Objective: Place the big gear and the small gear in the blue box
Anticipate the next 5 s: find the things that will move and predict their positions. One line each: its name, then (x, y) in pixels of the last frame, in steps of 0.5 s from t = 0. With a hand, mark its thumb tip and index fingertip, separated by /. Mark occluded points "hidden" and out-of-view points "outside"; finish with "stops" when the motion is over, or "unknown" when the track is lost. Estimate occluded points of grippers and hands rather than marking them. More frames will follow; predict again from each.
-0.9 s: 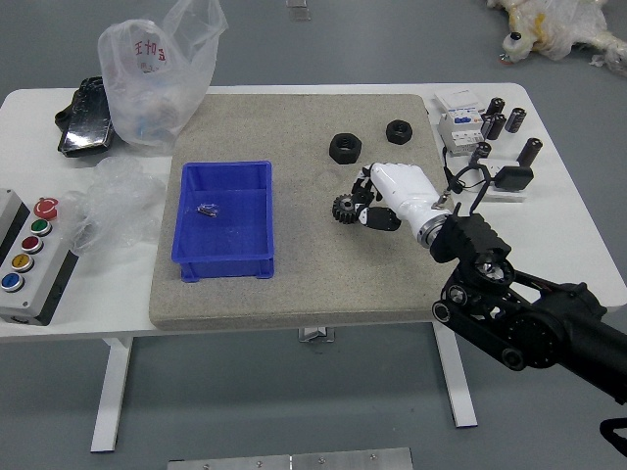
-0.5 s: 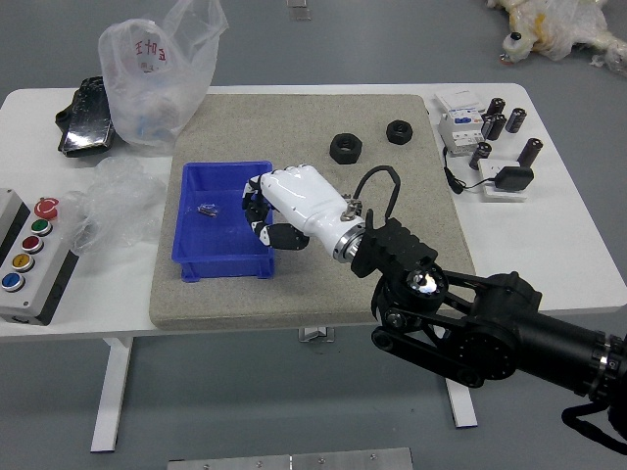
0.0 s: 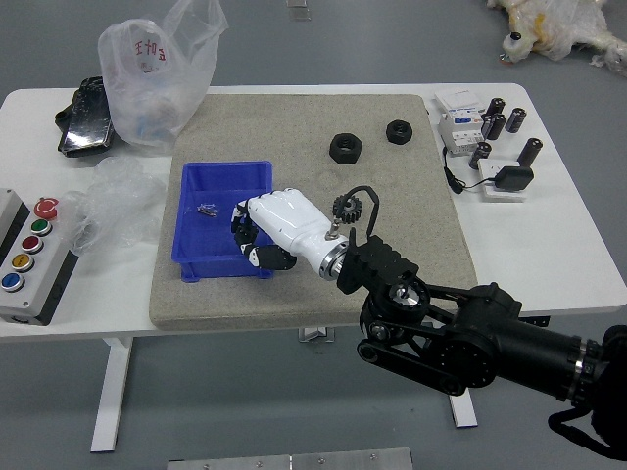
small black gear: (243, 232) hidden (260, 256) (260, 256) (260, 256) (260, 256) (260, 256) (255, 255) (252, 255) hidden hidden
big black gear: (346, 209) (346, 209) (346, 209) (346, 209) (347, 212) (335, 190) (227, 202) (244, 211) (253, 223) (252, 236) (252, 236)
white and black robot hand: (242, 246)/(235, 224) (243, 235)/(228, 193) (316, 195)/(312, 152) (323, 236)/(330, 169) (335, 234)/(345, 197) (325, 203)/(331, 173) (218, 220)/(218, 182) (224, 227)/(216, 170) (238, 209)/(235, 136) (308, 148)/(324, 91) (404, 149)/(394, 127)

